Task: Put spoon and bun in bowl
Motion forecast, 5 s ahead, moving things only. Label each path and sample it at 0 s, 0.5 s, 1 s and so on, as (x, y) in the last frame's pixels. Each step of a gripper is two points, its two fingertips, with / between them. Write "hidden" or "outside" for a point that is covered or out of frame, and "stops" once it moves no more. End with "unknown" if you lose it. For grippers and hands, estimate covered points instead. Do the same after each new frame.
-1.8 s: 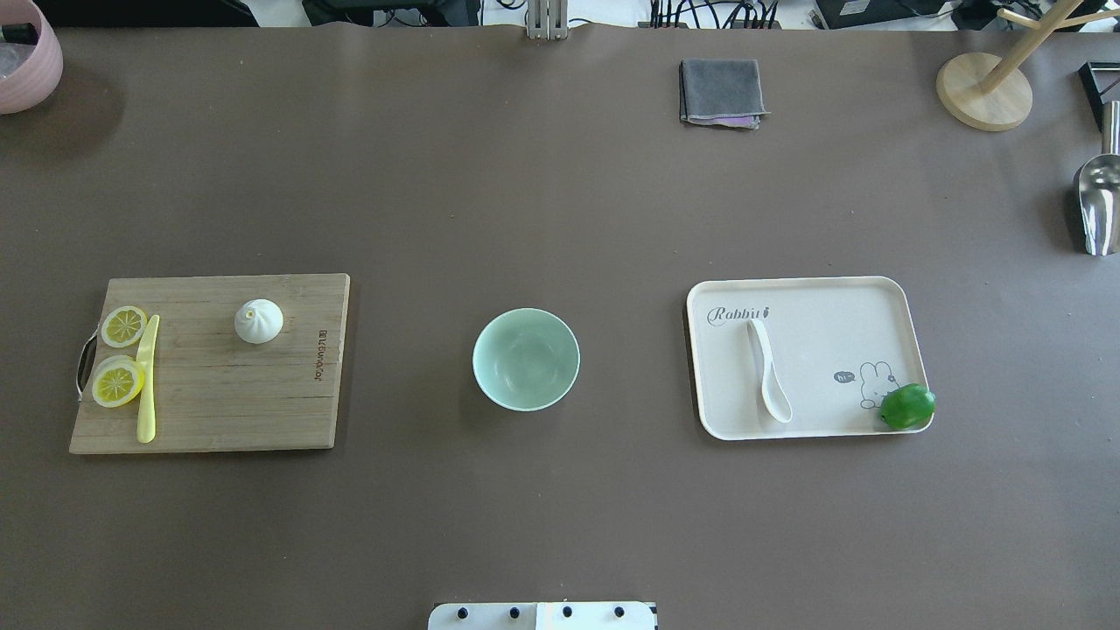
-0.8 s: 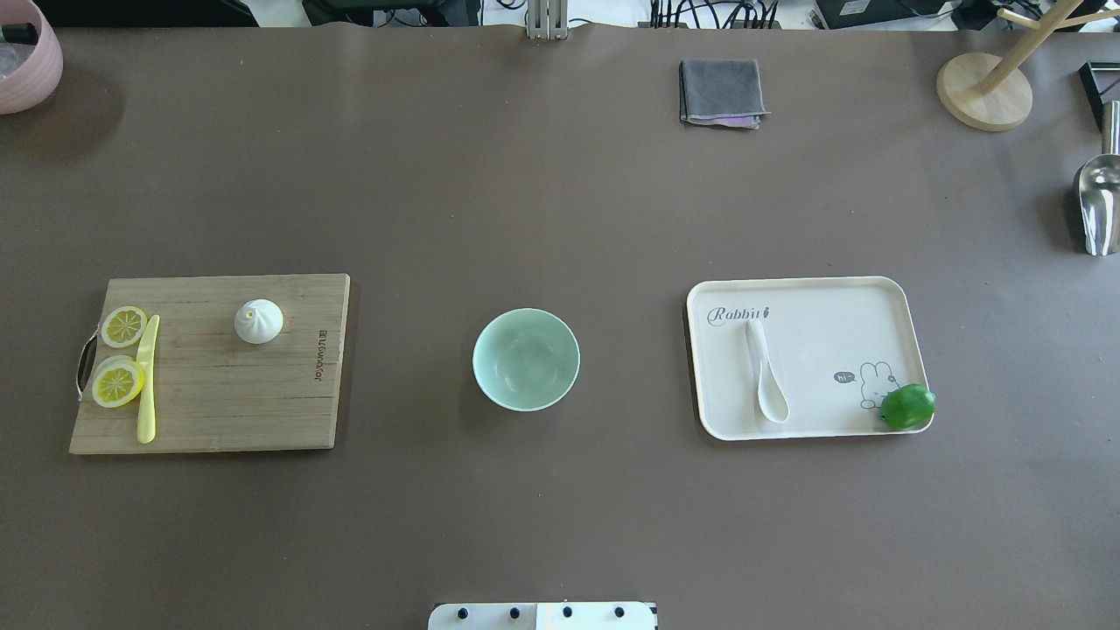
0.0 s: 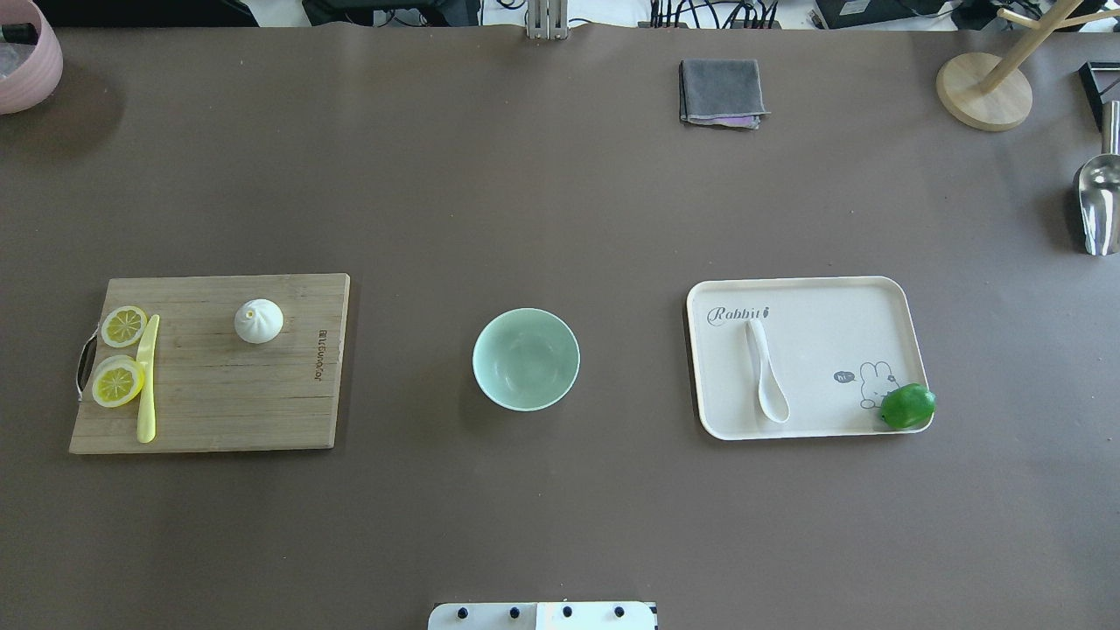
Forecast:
white ceramic spoon: (768, 371) (768, 371) (768, 371) (768, 371) (768, 371) (768, 371) (767, 371) (763, 366) (684, 345) (590, 322) hidden
robot's left gripper: outside outside outside outside outside/(9, 190) outside/(7, 196) stops
robot's right gripper: outside outside (1113, 182)/outside (914, 260)/(985, 252) (792, 353)/(857, 344) (752, 368)/(794, 361) (748, 365)/(781, 359) (752, 359)/(772, 356) (701, 328)/(713, 329) (583, 308)/(593, 314) (537, 323)/(547, 331)

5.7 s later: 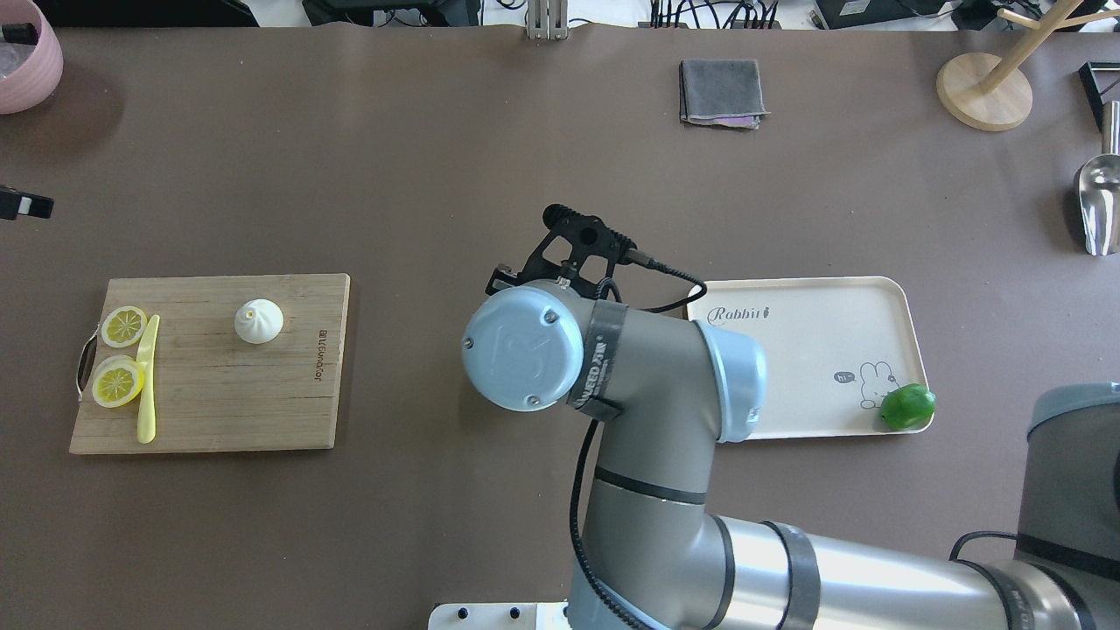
white steamed bun: (259, 320) (259, 320) (259, 320) (275, 315) (343, 286) (433, 297) (491, 358) (511, 382) stops
robot's left gripper: (6, 188)/(58, 212) (151, 254)/(207, 275) (218, 311)/(267, 332) (260, 325)/(284, 336) (340, 294)/(348, 296) (461, 322)/(468, 323) (501, 359)/(524, 364) (429, 332)/(487, 351) (204, 237)/(253, 265) outside outside
robot's right gripper: (532, 288)/(597, 320) (666, 237)/(745, 247) (794, 214)/(869, 206) (816, 211)/(888, 202) (822, 211)/(893, 203) (847, 206)/(917, 198) (874, 205)/(943, 195) (966, 208)/(1036, 196) outside outside outside

